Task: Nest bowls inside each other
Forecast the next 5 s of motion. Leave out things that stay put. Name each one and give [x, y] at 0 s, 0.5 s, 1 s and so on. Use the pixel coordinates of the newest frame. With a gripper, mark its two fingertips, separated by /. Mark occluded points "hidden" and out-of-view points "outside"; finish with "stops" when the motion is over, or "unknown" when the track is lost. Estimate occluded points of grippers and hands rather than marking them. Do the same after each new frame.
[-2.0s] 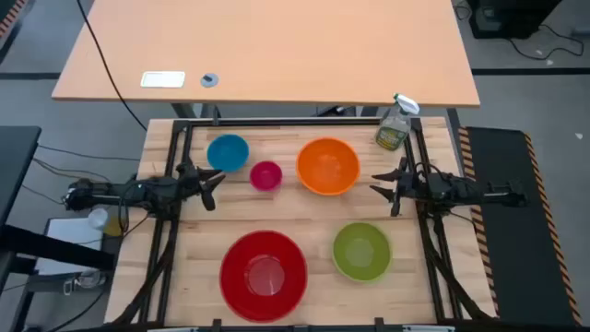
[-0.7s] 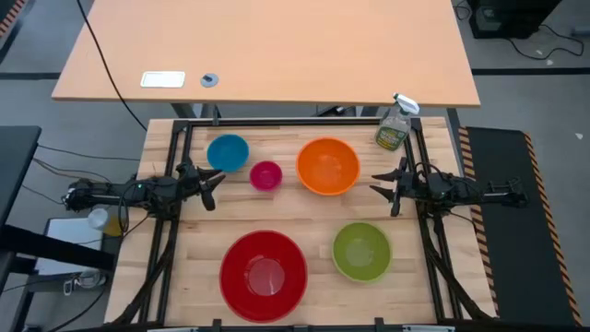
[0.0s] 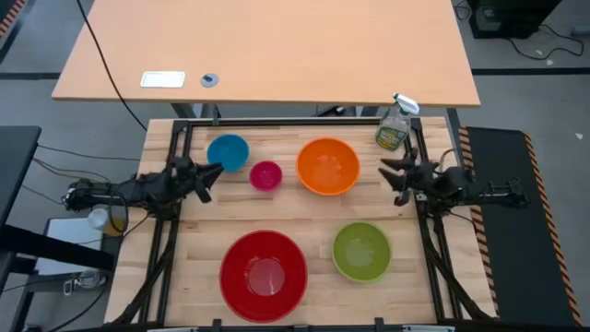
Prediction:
orange bowl: [328, 166] [328, 166] [328, 166] [328, 166] [328, 166] [328, 166] [328, 166] [325, 170] [320, 175] [315, 181] [304, 201]
robot's left gripper: [221, 164]/[223, 168] [218, 160]/[219, 162] [213, 157]/[212, 159] [215, 150]/[216, 152] [220, 147]/[222, 149] [217, 148]/[226, 154] [221, 151]/[230, 158] [222, 151]/[231, 157] [226, 153]/[233, 160] [244, 190]/[250, 199] [255, 196]/[258, 206]
robot's right gripper: [380, 167]/[382, 158] [407, 148]/[406, 141] [409, 134]/[407, 132] [381, 140]/[381, 139] [357, 137]/[362, 133] [357, 160]/[367, 155] [350, 168]/[363, 164] [347, 175]/[354, 173] [344, 170]/[346, 170] [329, 172]/[330, 172] [315, 188]/[316, 187]

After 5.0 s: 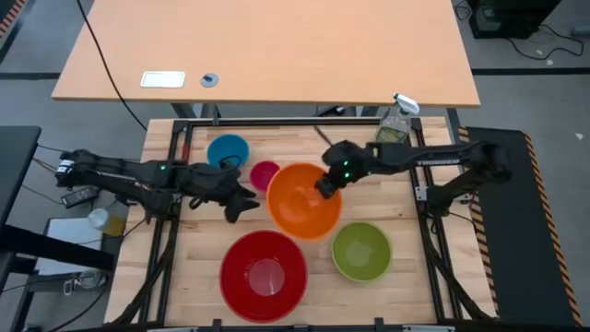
orange bowl: [304, 201] [277, 241] [261, 263] [261, 274] stops
robot's left gripper: [255, 196]/[258, 206] [237, 210]/[237, 223] [215, 234]/[211, 248] [211, 249]/[206, 265] [212, 253]/[206, 269] [209, 267]/[201, 283] [208, 273]/[199, 289] [210, 272]/[197, 292] [209, 273]/[195, 292] stops
robot's right gripper: [315, 188]/[316, 187] [289, 223]/[290, 222] [282, 242]/[284, 241] [282, 257]/[284, 256] [282, 257]/[285, 255] [281, 258]/[285, 256] [282, 261]/[286, 259] [281, 261]/[287, 257] [279, 261]/[286, 257] [276, 261]/[287, 256] [280, 263]/[292, 260]

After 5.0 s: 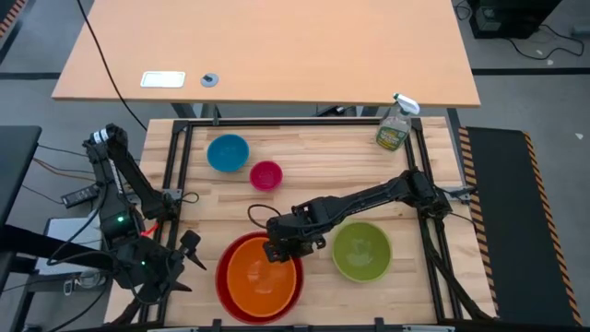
green bowl: [361, 252] [361, 252] [361, 252] [361, 252] [361, 252] [358, 255] [353, 255] [341, 253] [325, 250] [289, 258] [257, 266]
robot's left gripper: [206, 270]/[192, 290] [208, 266]/[195, 287] [218, 242]/[212, 263] [226, 231]/[222, 252] [233, 217]/[231, 238] [234, 213]/[234, 233] [235, 213]/[234, 233] [233, 217]/[231, 237] [228, 206]/[224, 228] [219, 212]/[214, 234] [202, 217]/[195, 238]
robot's right gripper: [280, 263]/[292, 260] [292, 251]/[303, 246] [331, 242]/[340, 233] [363, 228]/[368, 217] [377, 237]/[384, 228] [373, 240]/[376, 236] [371, 240]/[372, 239] [363, 240]/[364, 239] [347, 239]/[348, 238] [311, 244]/[312, 243] [277, 250]/[278, 249]

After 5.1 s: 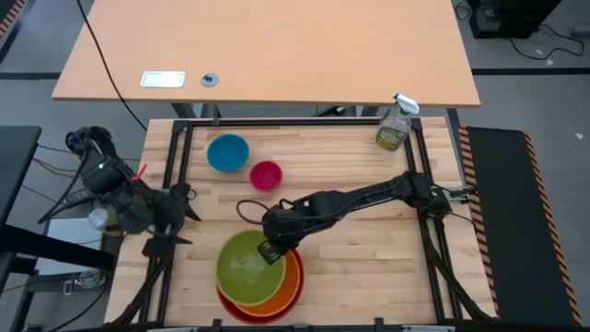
green bowl: [251, 267] [257, 277] [263, 278] [265, 275] stops
robot's left gripper: [200, 222]/[192, 243] [197, 248]/[188, 268] [196, 255]/[186, 276] [196, 255]/[186, 276] [206, 233]/[203, 253] [215, 187]/[219, 204] [226, 165]/[233, 181] [232, 165]/[238, 180] [230, 166]/[234, 180] [230, 175]/[230, 175] [229, 166]/[229, 166]
robot's right gripper: [273, 251]/[274, 250] [281, 261]/[282, 260] [284, 264]/[287, 261] [284, 266]/[291, 262] [294, 243]/[301, 239] [294, 209]/[300, 203] [296, 184]/[300, 177] [300, 162]/[303, 155] [300, 154]/[303, 148] [302, 142]/[305, 135] [306, 148]/[310, 141]

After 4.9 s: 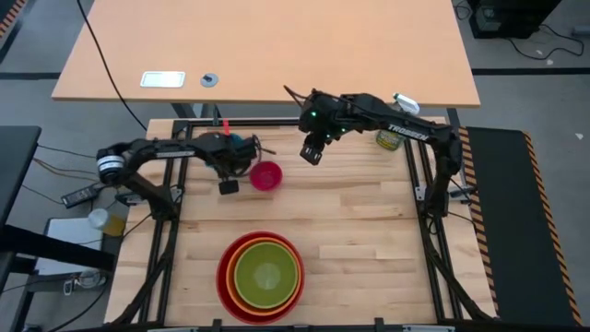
blue bowl: [224, 152] [227, 148] [241, 192] [253, 240] [257, 269] [261, 274] [259, 276] [255, 279] stops
robot's left gripper: [228, 170]/[228, 170] [230, 165]/[230, 165] [230, 212]/[230, 212] [235, 259]/[235, 260] [237, 280]/[236, 280] [241, 282]/[240, 282] [242, 285]/[236, 288] [242, 279]/[229, 287] [240, 266]/[227, 275] [251, 226]/[243, 237] [262, 189]/[258, 199]
robot's right gripper: [304, 145]/[307, 139] [312, 156]/[316, 151] [324, 166]/[328, 163] [313, 180]/[318, 178] [312, 188]/[317, 186] [312, 190]/[317, 188] [313, 192]/[318, 190] [313, 191]/[318, 190] [312, 191]/[317, 190] [312, 192]/[317, 191] [308, 188]/[312, 187]

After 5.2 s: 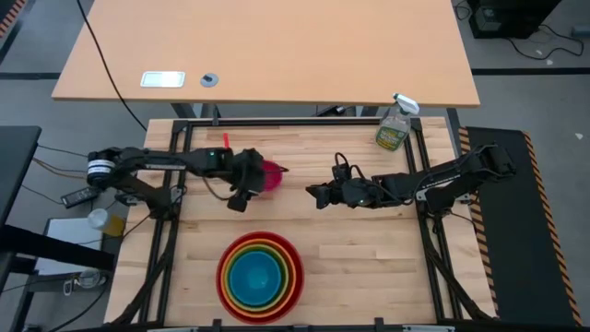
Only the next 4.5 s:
small pink bowl: [265, 176] [267, 174] [266, 172] [262, 172] [256, 182] [253, 226] [250, 261] [252, 272] [254, 276] [251, 280]
robot's left gripper: [261, 184]/[258, 194] [261, 178]/[258, 187] [262, 179]/[260, 185] [257, 182]/[257, 182] [248, 192]/[248, 193] [240, 239]/[239, 239] [235, 274]/[234, 274] [238, 284]/[237, 284] [241, 287]/[239, 289] [241, 277]/[232, 286]

